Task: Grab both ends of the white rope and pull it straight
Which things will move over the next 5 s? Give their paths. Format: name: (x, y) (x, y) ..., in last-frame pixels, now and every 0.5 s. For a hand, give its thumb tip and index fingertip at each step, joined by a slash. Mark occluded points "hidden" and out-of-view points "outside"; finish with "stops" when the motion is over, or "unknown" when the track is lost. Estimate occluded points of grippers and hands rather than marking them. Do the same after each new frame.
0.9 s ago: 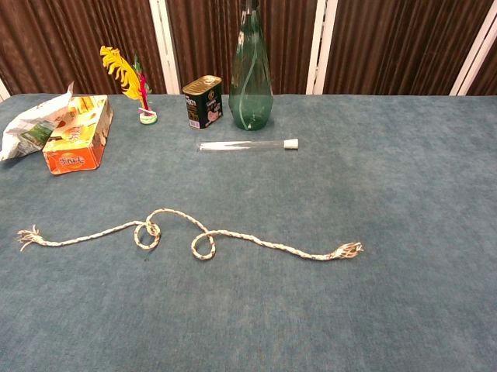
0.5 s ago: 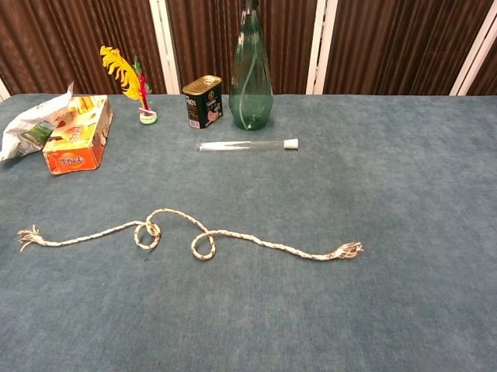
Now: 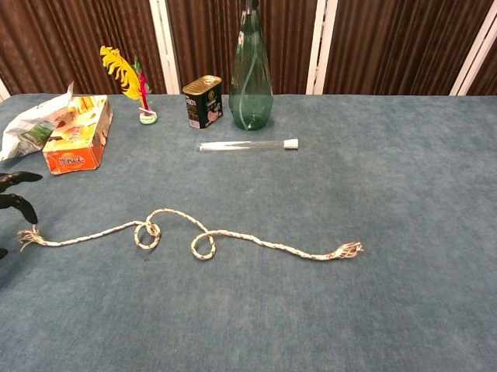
white braided rope: (194, 234) (194, 234) (194, 234) (192, 234) (189, 233) (186, 233) (185, 233) (185, 233) (186, 233) (193, 231) (235, 235)
left robot hand: (5, 252)/(35, 222) (22, 247)/(38, 231) (30, 243)/(38, 234) (30, 238)/(34, 232) (22, 233)/(25, 227) (14, 230)/(17, 224) (11, 229)/(14, 224) (11, 229)/(14, 224) (10, 229)/(13, 223) (4, 224)/(6, 218) (0, 221)/(1, 215)
right robot hand: outside outside outside outside outside (389, 249)/(357, 214) (354, 252)/(337, 234) (349, 252)/(342, 243) (353, 247)/(350, 242) (371, 222)/(369, 216) (446, 191)/(444, 185)

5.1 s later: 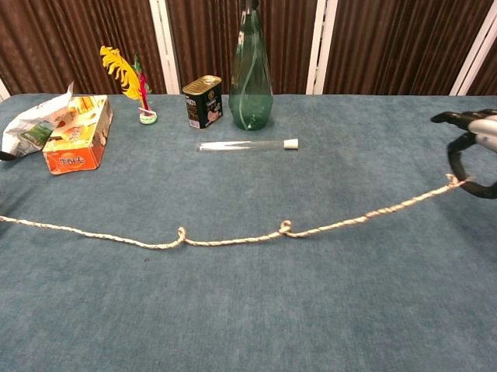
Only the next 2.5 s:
white braided rope: (245, 236) (253, 222) (257, 220) stops
left robot hand: (0, 221)/(0, 215) (0, 218)/(0, 212) (0, 218)/(3, 212) (4, 223)/(9, 214) (7, 230)/(15, 208) (0, 229)/(0, 200)
right robot hand: (464, 184)/(462, 178) (495, 194)/(495, 187) outside outside outside outside

